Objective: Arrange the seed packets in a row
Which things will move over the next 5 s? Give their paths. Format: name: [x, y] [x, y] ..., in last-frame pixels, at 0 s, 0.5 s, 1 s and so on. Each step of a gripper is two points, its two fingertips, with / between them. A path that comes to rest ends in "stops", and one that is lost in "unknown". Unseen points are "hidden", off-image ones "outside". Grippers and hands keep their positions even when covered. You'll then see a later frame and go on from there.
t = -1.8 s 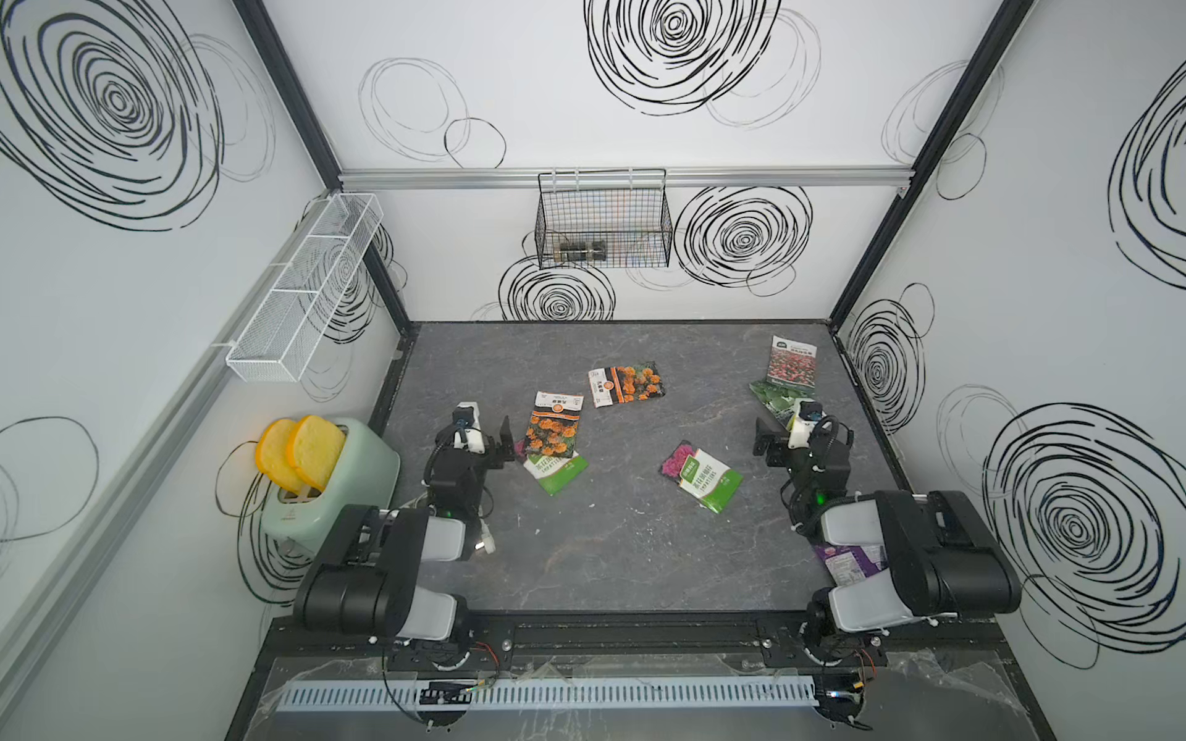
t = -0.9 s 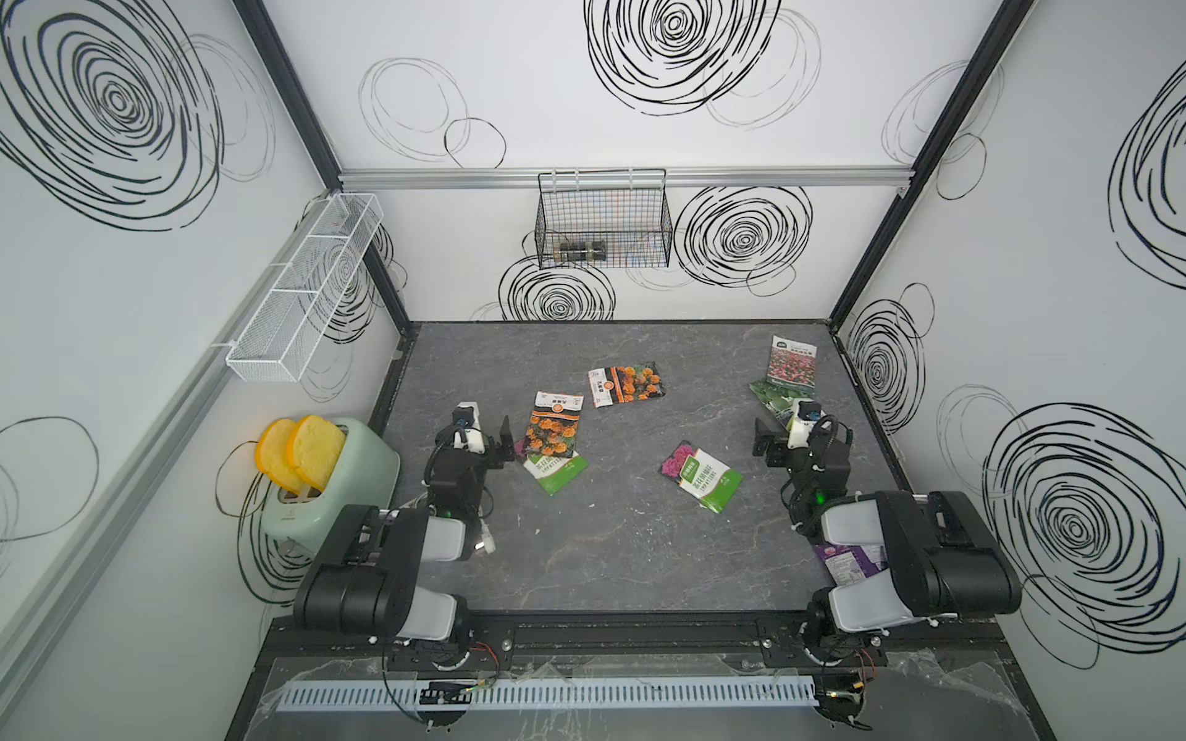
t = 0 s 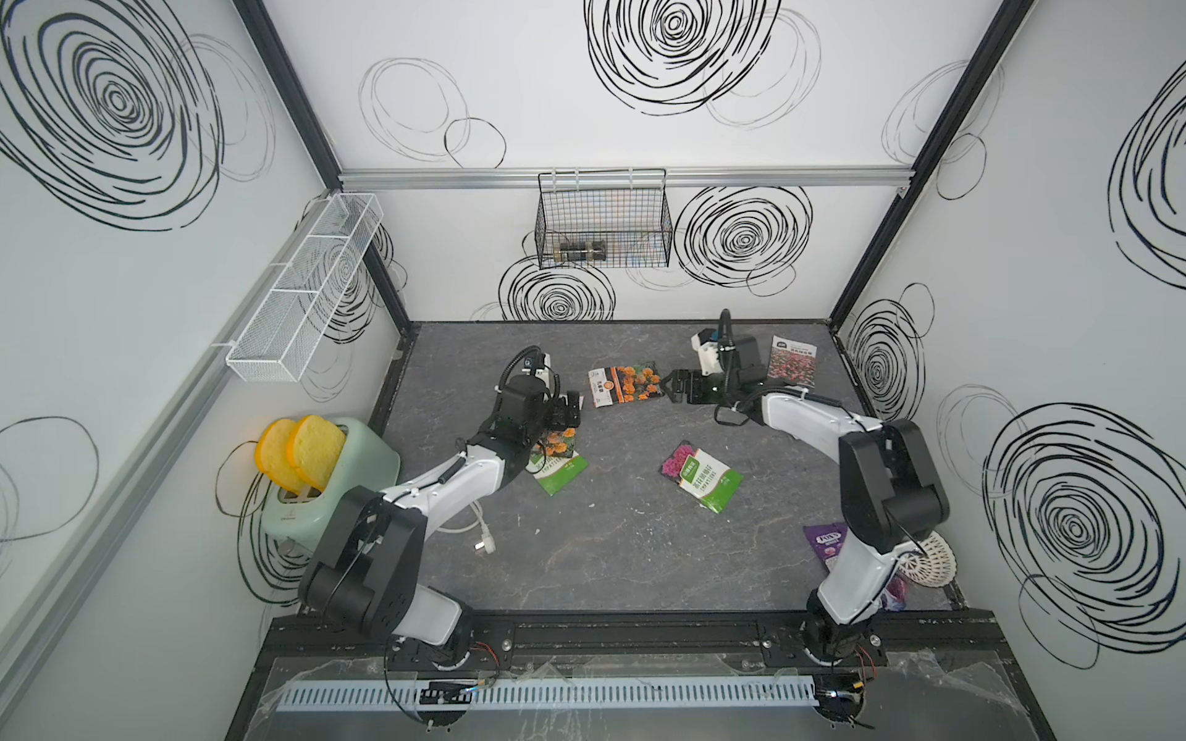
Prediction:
orange flower seed packet: [552, 424] [554, 426] [554, 426] [554, 426] [571, 428] [577, 392] [584, 377] [589, 375] [585, 379] [587, 387] [599, 391]
left gripper: [565, 395]/[580, 404] [545, 393]/[549, 415] [550, 408]/[549, 428] [552, 413]/[552, 426] [554, 417]/[554, 424] [558, 386]/[558, 394] [564, 372]/[564, 379] [567, 374]/[567, 381] [565, 378]/[565, 386] [569, 383]/[569, 389] [573, 389]/[578, 400]
right gripper: [669, 378]/[671, 398] [613, 402]/[637, 417] [602, 421]/[628, 433] [604, 422]/[630, 435] [604, 428]/[630, 441] [612, 425]/[642, 446] [603, 421]/[628, 448] [598, 414]/[613, 442] [601, 419]/[614, 444] [595, 409]/[606, 432] [606, 404]/[612, 413]

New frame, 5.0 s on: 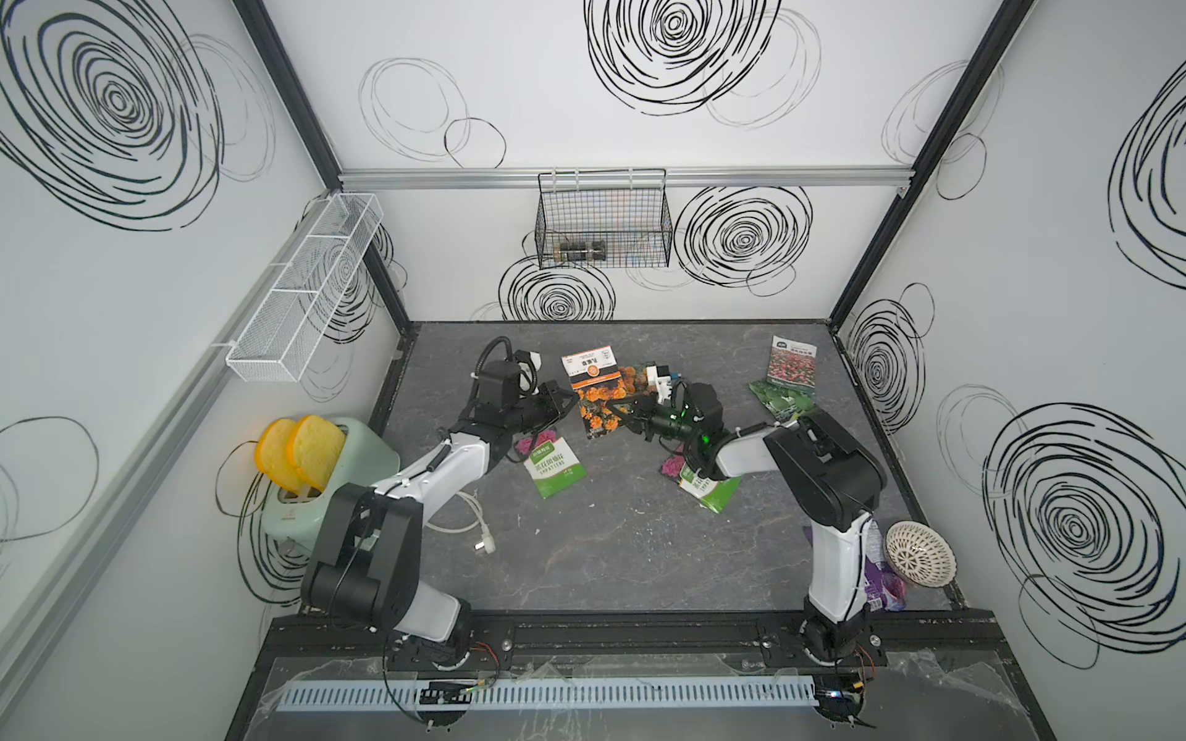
orange flower seed packet: [599, 391] [623, 385] [625, 432] [626, 437] [626, 438] [621, 422] [582, 395] [516, 391] [487, 407] [491, 412] [496, 419]
green and pink seed packet: [550, 461] [550, 461] [550, 461] [550, 461] [550, 461] [550, 461] [550, 461] [550, 461] [553, 459] [571, 452] [609, 441]
left gripper: [573, 389]/[578, 400] [582, 372]/[574, 393] [587, 408]/[576, 430] [593, 417]/[586, 436] [597, 422]/[591, 438] [593, 416]/[588, 428] [559, 403]/[556, 411] [498, 402]/[498, 409] [473, 415]/[473, 422] [474, 418]/[474, 427] [478, 423]/[478, 433]
right gripper: [606, 404]/[612, 413] [634, 391]/[637, 398] [637, 437]/[643, 445] [635, 441]/[641, 448] [635, 441]/[642, 449] [640, 421]/[652, 435] [640, 397]/[659, 417] [596, 425]/[616, 443] [541, 464]/[557, 482] [556, 458]/[568, 476] [594, 430]/[607, 448]

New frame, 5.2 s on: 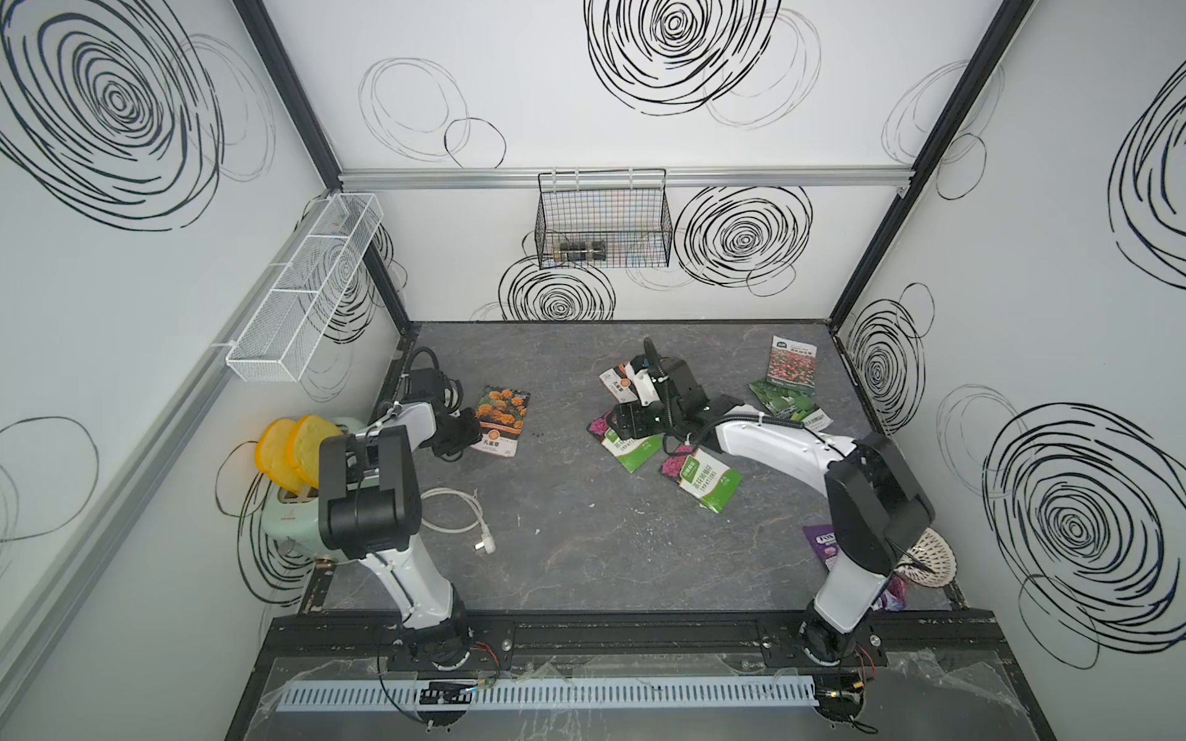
orange flower seed packet: [636, 378] [636, 378] [637, 378] [637, 380] [636, 387] [627, 404] [626, 415] [623, 422] [616, 424] stops
green and pink seed packet: [625, 437] [625, 437] [625, 437] [625, 437] [621, 442] [615, 458] [617, 470] [618, 477] stops
left gripper: [480, 424]/[480, 435] [484, 387]/[489, 411] [615, 374]/[613, 395] [639, 376]/[637, 393] [633, 395]/[631, 407] [625, 418]/[623, 427] [628, 430]/[626, 439] [633, 436]/[631, 445] [630, 433]/[627, 444] [602, 415]/[600, 430] [587, 416]/[585, 432]
right gripper: [610, 419]/[623, 437] [663, 374]/[678, 391] [663, 382]/[682, 396] [669, 380]/[691, 395] [674, 394]/[696, 408] [663, 413]/[683, 426] [648, 410]/[667, 427] [635, 406]/[654, 424] [626, 405]/[644, 424] stops

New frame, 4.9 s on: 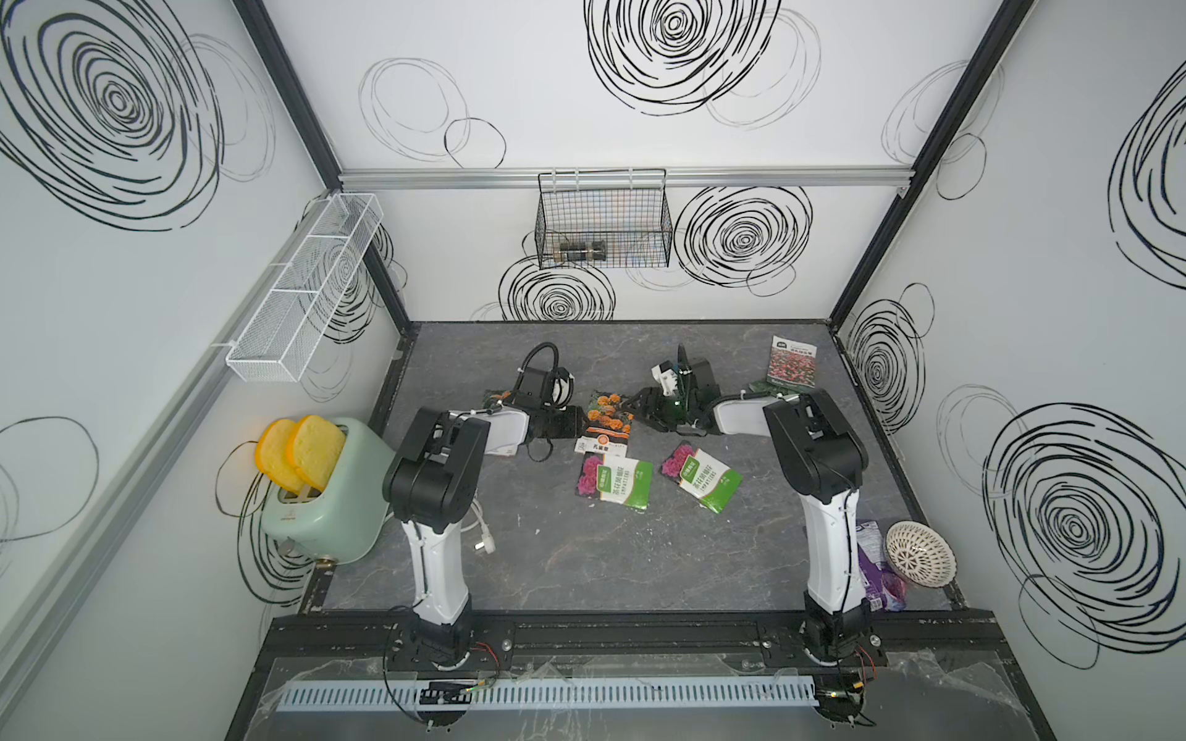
orange flower seed packet: [606, 424] [613, 426] [617, 428] [602, 426] [563, 423] stops
left gripper: [586, 415]/[584, 432] [591, 421]/[589, 435] [591, 421]/[589, 435] [571, 392]/[566, 407] [537, 408]/[533, 427] [535, 411]/[531, 430] [534, 414]/[530, 433] [549, 421]/[546, 440] [588, 437]/[588, 457] [602, 438]/[601, 459] [601, 439]/[599, 459]
right gripper: [623, 404]/[641, 422] [623, 404]/[641, 422] [637, 413]/[654, 430] [622, 413]/[640, 427] [579, 409]/[598, 422] [572, 406]/[591, 420] [564, 404]/[585, 419] [592, 395]/[614, 412] [653, 379]/[677, 397] [676, 391]/[700, 408] [680, 400]/[704, 417]

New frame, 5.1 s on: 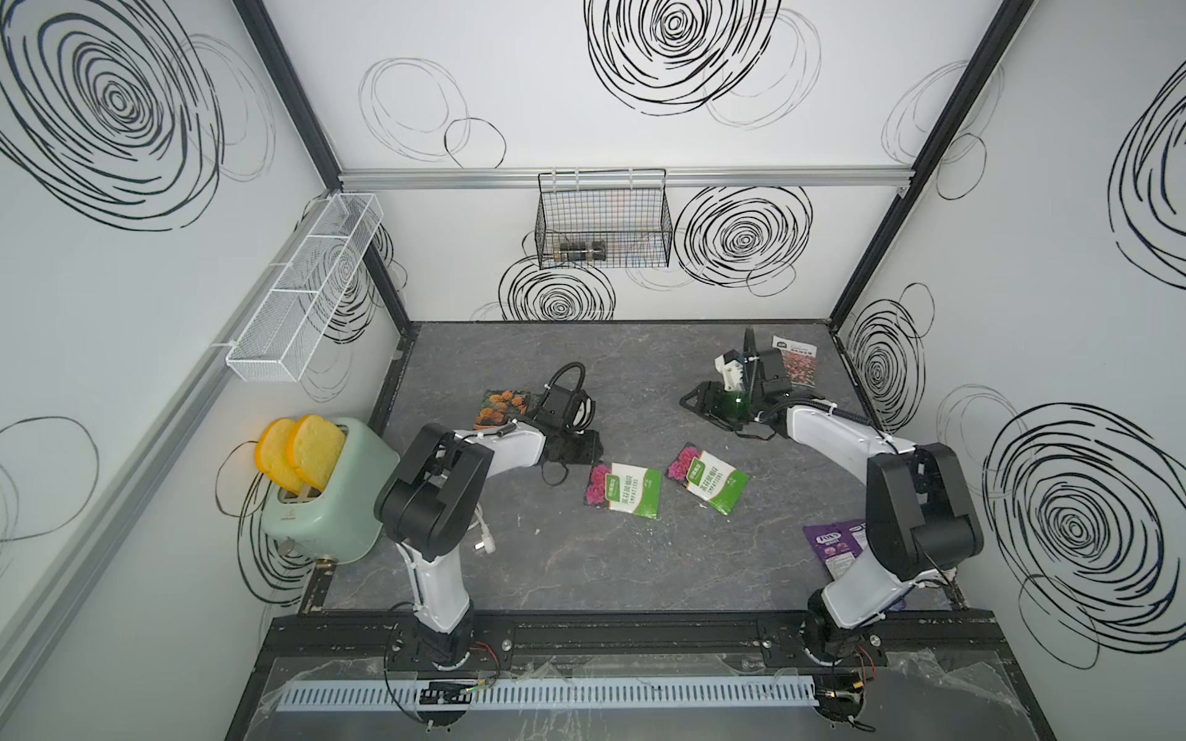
green and pink seed packet: [625, 487] [625, 487] [625, 487] [625, 487] [625, 487] [628, 485] [630, 484] [650, 431] [661, 408] [662, 394] [659, 387]
left gripper: [600, 439]/[599, 459] [600, 439]/[599, 460] [599, 441]/[599, 461] [616, 455]/[610, 476] [618, 472]/[611, 492] [618, 477]/[612, 495] [619, 478]/[613, 495] [630, 424]/[622, 443] [642, 421]/[628, 446] [657, 422]/[642, 449] [666, 419]/[649, 444]
right gripper: [680, 400]/[704, 417] [680, 406]/[705, 421] [682, 407]/[706, 424] [670, 457]/[694, 472] [664, 493]/[690, 506] [655, 496]/[678, 510] [650, 494]/[667, 506] [665, 443]/[672, 450] [672, 422]/[678, 428] [672, 410]/[678, 415] [670, 408]/[676, 414]

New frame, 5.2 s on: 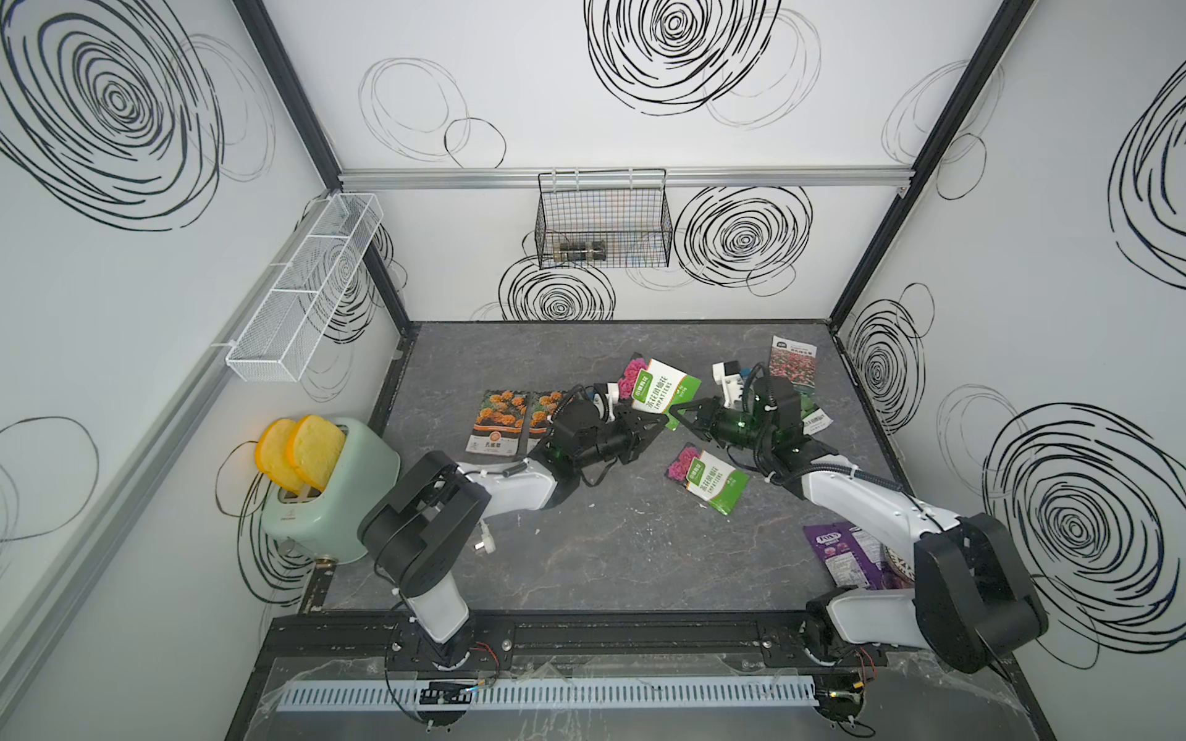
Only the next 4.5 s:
green and pink seed packet: [658, 385] [630, 383] [627, 418] [626, 429] [624, 428] [626, 428] [628, 426] [621, 422] [608, 421] [604, 422]
left gripper: [667, 417]/[649, 441] [641, 395]/[632, 404] [625, 432]/[619, 440] [615, 438]/[609, 451] [610, 420]/[604, 438] [587, 398]/[582, 419] [555, 415]/[552, 437] [561, 431]/[556, 452] [563, 430]/[558, 452] [578, 433]/[572, 454]
right gripper: [669, 408]/[676, 415] [667, 393]/[691, 415] [692, 407]/[712, 430] [695, 418]/[718, 440] [691, 425]/[715, 446] [653, 427]/[671, 444] [604, 424]/[614, 439] [597, 422]/[606, 438] [586, 418]/[595, 435] [618, 398]/[630, 413]

